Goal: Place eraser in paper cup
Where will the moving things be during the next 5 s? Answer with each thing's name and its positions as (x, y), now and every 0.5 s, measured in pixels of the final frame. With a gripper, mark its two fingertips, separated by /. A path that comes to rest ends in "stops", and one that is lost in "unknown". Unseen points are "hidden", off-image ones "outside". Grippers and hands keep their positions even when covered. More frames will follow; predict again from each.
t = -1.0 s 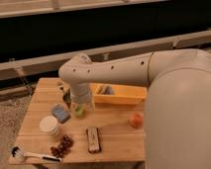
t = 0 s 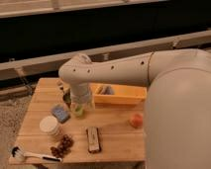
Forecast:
whiteboard eraser: (94, 140) (94, 140) (94, 140) (94, 140) (94, 140) (94, 140) (94, 140) (94, 140) (94, 140) (85, 132) (70, 122)
robot's right gripper: (73, 110)/(93, 108) (73, 110)/(93, 108) (73, 110)/(93, 108) (73, 111)/(94, 109) (77, 125)/(97, 122) (81, 133)/(100, 128) (83, 132)/(101, 128) (83, 134)/(100, 130) (89, 133)/(94, 132) (84, 126)/(85, 125) (66, 113)/(68, 113)

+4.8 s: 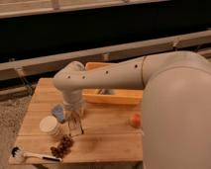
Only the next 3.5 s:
whiteboard eraser: (75, 124) (63, 119) (53, 115) (51, 114) (49, 115) (46, 117) (45, 118) (47, 114)
robot's right gripper: (74, 117)/(75, 117) (56, 110)/(58, 109) (48, 108)/(50, 107) (47, 106)/(48, 105) (43, 107)/(45, 106) (35, 112)/(46, 105) (26, 116)/(48, 102) (27, 115)/(50, 101)

